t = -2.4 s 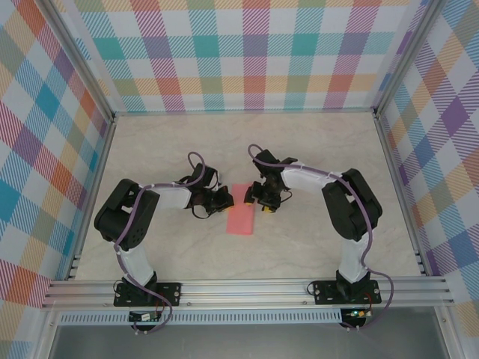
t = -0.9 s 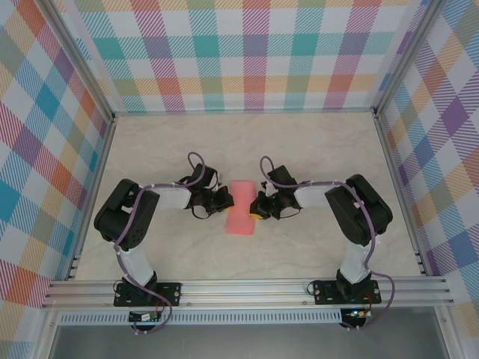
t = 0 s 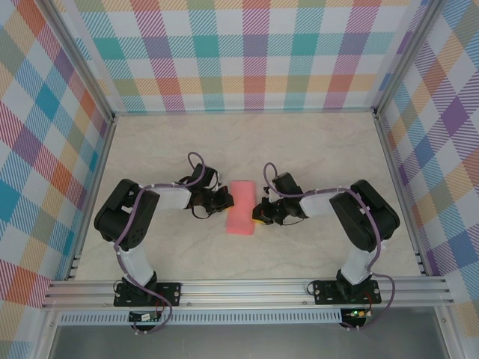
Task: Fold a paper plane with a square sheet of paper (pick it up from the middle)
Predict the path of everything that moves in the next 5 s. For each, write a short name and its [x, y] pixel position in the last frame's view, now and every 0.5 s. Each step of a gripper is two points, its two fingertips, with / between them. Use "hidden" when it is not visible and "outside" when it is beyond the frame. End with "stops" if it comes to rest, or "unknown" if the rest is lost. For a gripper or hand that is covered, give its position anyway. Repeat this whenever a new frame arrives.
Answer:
robot's right gripper: [251, 219]/[251, 219] [246, 219]/[247, 219] [249, 224]/[250, 224] [248, 229]/[248, 229] [247, 228]/[248, 228] [249, 234]/[250, 234] [246, 209]/[247, 210] [248, 202]/[249, 202] [250, 201]/[251, 201] [251, 207]/[252, 207] [249, 194]/[250, 194]

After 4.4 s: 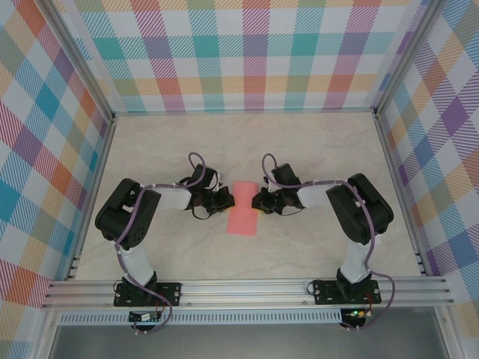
robot's right gripper: [251, 207]/[253, 207] [249, 197]/[250, 198] [252, 200]/[253, 201] [251, 189]/[252, 190] [253, 193]/[255, 194] [253, 181]/[254, 182] [254, 187]/[256, 188] [252, 178]/[254, 179] [255, 185]/[256, 186] [256, 178]/[258, 180] [251, 205]/[253, 206]

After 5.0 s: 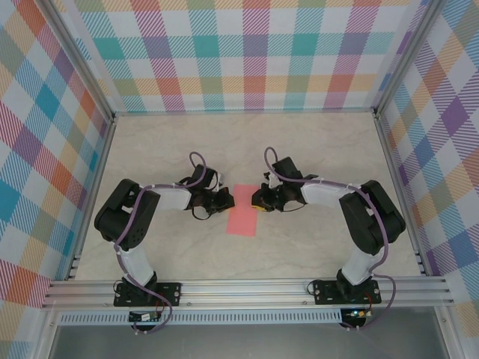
pink folded paper: [243, 210] [243, 211] [243, 211] [243, 210] [242, 212] [238, 216] stops
robot's left gripper: [234, 207]/[234, 207] [234, 207]/[234, 207] [234, 207]/[234, 207] [233, 207]/[233, 207] [232, 208]/[232, 208] [229, 212]/[229, 212] [223, 215]/[223, 215] [214, 207]/[216, 206] [193, 211]/[203, 202] [199, 213]/[209, 200] [202, 212]/[213, 199]
robot's right gripper: [251, 204]/[253, 205] [248, 223]/[250, 224] [250, 227]/[252, 227] [245, 232]/[247, 233] [248, 223]/[251, 224] [266, 206]/[272, 208] [270, 198]/[291, 204] [255, 192]/[281, 197] [243, 201]/[264, 207] [243, 201]/[258, 208] [239, 207]/[248, 213]

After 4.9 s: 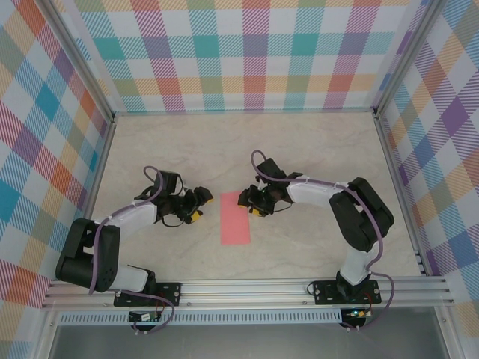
robot's left gripper: [202, 212]/[212, 200] [203, 212]/[213, 199] [204, 213]/[215, 200] [205, 212]/[216, 200] [209, 213]/[220, 200] [210, 213]/[221, 201] [211, 213]/[222, 201] [215, 208]/[226, 197] [218, 200]/[229, 190] [222, 198]/[230, 190] [222, 203]/[229, 195]

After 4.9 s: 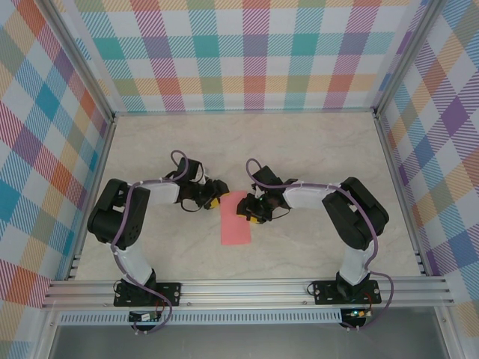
robot's left gripper: [222, 201]/[230, 194] [223, 211]/[229, 203] [224, 215]/[231, 206] [225, 211]/[232, 203] [225, 215]/[231, 207] [227, 215]/[229, 213] [228, 209]/[229, 208] [228, 210]/[228, 209] [228, 210]/[229, 209] [227, 211]/[229, 209] [211, 213]/[221, 204]
robot's right gripper: [239, 215]/[248, 219] [238, 215]/[247, 219] [238, 214]/[247, 219] [238, 214]/[247, 219] [238, 214]/[247, 219] [245, 214]/[256, 220] [231, 224]/[251, 221] [219, 238]/[237, 229] [229, 233]/[235, 230] [233, 231]/[234, 230] [238, 230]/[238, 230]

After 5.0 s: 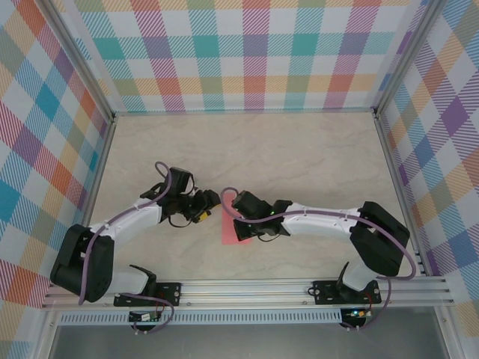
robot's left gripper: [211, 213]/[221, 204] [222, 218]/[232, 206] [229, 213]/[229, 213] [229, 213]/[229, 213] [230, 213]/[230, 213] [222, 220]/[230, 212] [216, 227]/[217, 226] [225, 232]/[225, 232] [223, 232]/[223, 232] [217, 230]/[217, 230] [221, 225]/[221, 225]

